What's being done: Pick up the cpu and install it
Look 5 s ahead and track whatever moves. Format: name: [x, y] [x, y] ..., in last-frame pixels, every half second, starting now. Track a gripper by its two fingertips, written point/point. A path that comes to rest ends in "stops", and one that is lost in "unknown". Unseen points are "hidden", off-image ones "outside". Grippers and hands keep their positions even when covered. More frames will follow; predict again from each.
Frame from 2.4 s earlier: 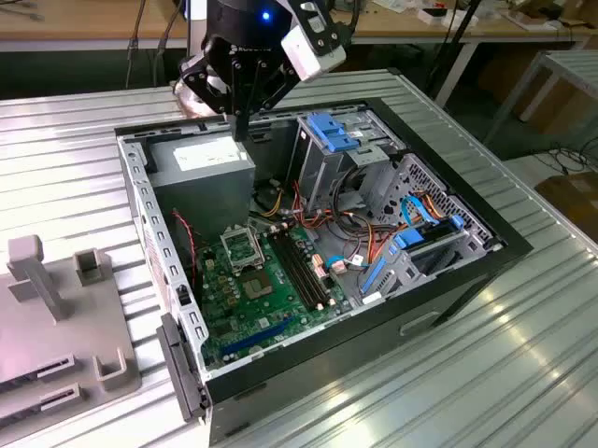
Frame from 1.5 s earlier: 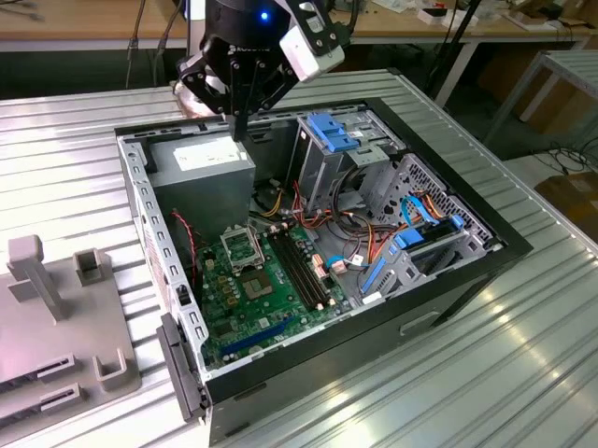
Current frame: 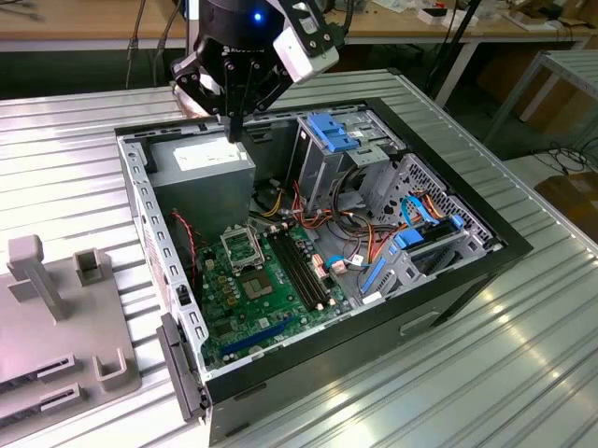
gripper: [233, 138]/[232, 138] [231, 138]/[231, 138] [230, 138]/[229, 139] [227, 139]/[227, 139] [225, 140]/[224, 140] [223, 140]/[222, 140] [221, 141]/[220, 141] [219, 142]/[219, 142] stops

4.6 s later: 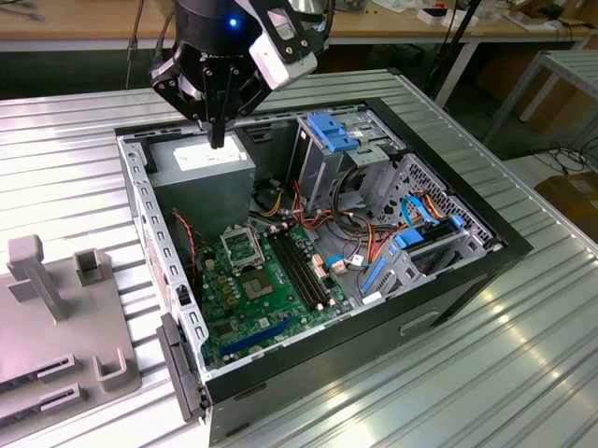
gripper: [216, 143]/[216, 143] [215, 144]/[214, 144] [213, 144]/[213, 144] [212, 145]/[211, 145] [210, 145]/[210, 145] [208, 146]/[208, 146] [205, 146]/[205, 146] [203, 147]/[202, 147] [200, 148]/[199, 148] [195, 149]/[195, 149] [193, 149]/[192, 149]

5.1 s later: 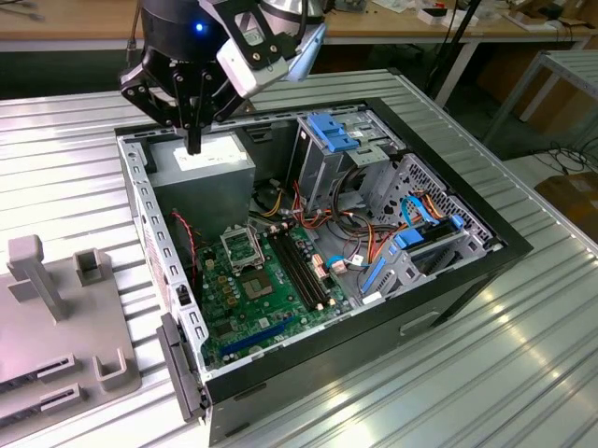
gripper: [192, 149]/[192, 149] [190, 150]/[189, 150] [188, 151]/[187, 151] [185, 152]/[184, 152] [182, 152]/[182, 152] [179, 153]/[179, 153] [174, 154]/[174, 155] [170, 155]/[170, 156] [167, 156]/[167, 156] [164, 157]/[164, 157] [161, 158]/[161, 158]

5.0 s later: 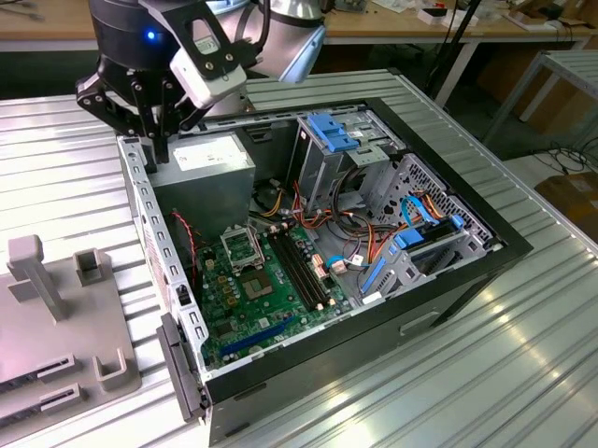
gripper: [161, 158]/[161, 158] [158, 159]/[158, 159] [155, 160]/[154, 160] [150, 160]/[150, 161] [146, 162]/[145, 162] [139, 163]/[139, 163] [134, 164]/[134, 164] [131, 165]/[130, 165] [126, 166]/[126, 167] [122, 168]/[121, 168] [118, 169]/[117, 169]

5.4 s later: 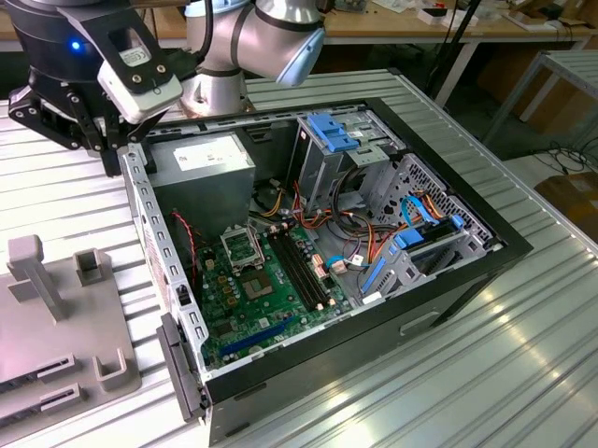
gripper: [114, 170]/[113, 170] [109, 171]/[109, 171] [105, 172]/[104, 172] [99, 174]/[99, 174] [94, 175]/[93, 175] [89, 176]/[89, 176] [83, 178]/[83, 178] [77, 179]/[76, 179] [70, 181]/[70, 181] [60, 185]/[59, 185] [57, 186]/[56, 186]

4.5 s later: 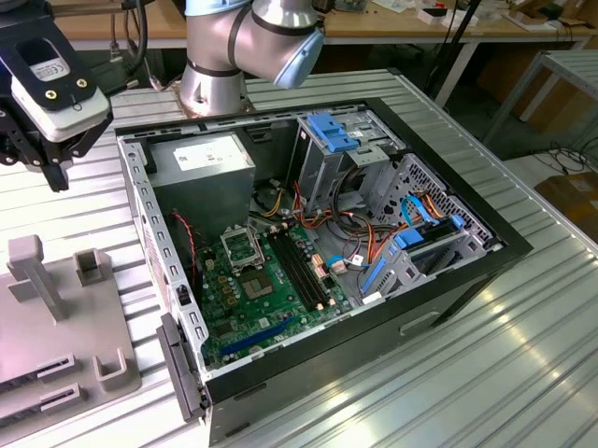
gripper: [60, 185]/[59, 185] [57, 186]/[56, 186] [55, 186]/[54, 186] [50, 186]/[50, 186] [45, 193]/[44, 193] [33, 199]/[32, 199] [24, 202]/[23, 202] [19, 203]/[19, 203] [12, 204]/[11, 204] [5, 206]/[4, 206] outside

